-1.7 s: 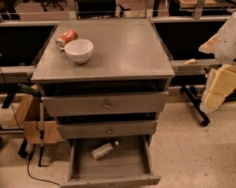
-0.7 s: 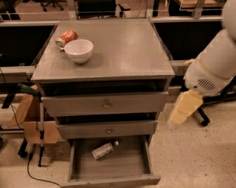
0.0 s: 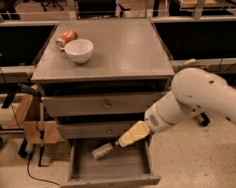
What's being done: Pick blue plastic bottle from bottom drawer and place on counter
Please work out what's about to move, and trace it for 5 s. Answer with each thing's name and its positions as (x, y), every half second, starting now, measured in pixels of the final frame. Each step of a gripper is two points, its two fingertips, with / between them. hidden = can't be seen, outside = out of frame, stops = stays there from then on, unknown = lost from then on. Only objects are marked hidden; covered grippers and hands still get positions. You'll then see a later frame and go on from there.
robot gripper: (121, 144)/(149, 118) (119, 139)/(149, 125) (115, 138)/(143, 129) (111, 141)/(137, 136) (111, 136)/(137, 139) (113, 129)/(138, 138) (113, 129)/(138, 139) (111, 131)/(136, 141) (110, 134)/(132, 145) (107, 138)/(128, 149) (100, 141)/(122, 151)

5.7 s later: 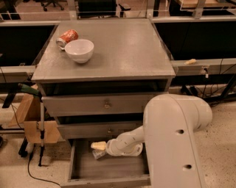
robot gripper: (92, 146)/(114, 153) (86, 149)/(111, 156) (84, 150)/(108, 158) (83, 149)/(107, 159) (84, 148)/(107, 159) (86, 147)/(107, 160) (85, 146)/(106, 160) (84, 146)/(104, 159) (83, 145)/(103, 159) (84, 144)/(104, 159) (85, 143)/(104, 158)

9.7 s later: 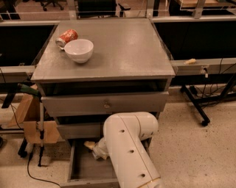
robot gripper: (85, 143)/(105, 159) (85, 144)/(103, 158) (86, 146)/(102, 157) (86, 146)/(102, 157) (86, 146)/(103, 157) (88, 147)/(103, 158) stops

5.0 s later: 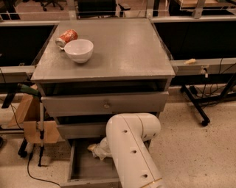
robot gripper: (88, 148)/(102, 159) (87, 148)/(101, 160) (87, 148)/(101, 159) (87, 147)/(101, 159) (87, 147)/(101, 158) (89, 146)/(102, 158) (91, 146)/(103, 158) stops

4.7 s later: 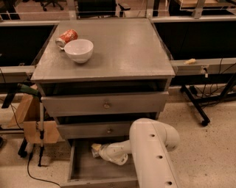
clear plastic bottle with white cap: (104, 149) (104, 149) (104, 149) (104, 149) (104, 149) (104, 149) (104, 149) (104, 148) (103, 146) (102, 145) (100, 144)
robot gripper: (92, 146)/(105, 157) (92, 145)/(105, 157) (91, 145)/(105, 157) (91, 143)/(105, 156) (91, 142)/(105, 156) (93, 142)/(107, 156) (94, 142)/(107, 156) (96, 142)/(107, 155) (99, 142)/(105, 152) (99, 143)/(105, 150) (98, 144)/(104, 149)

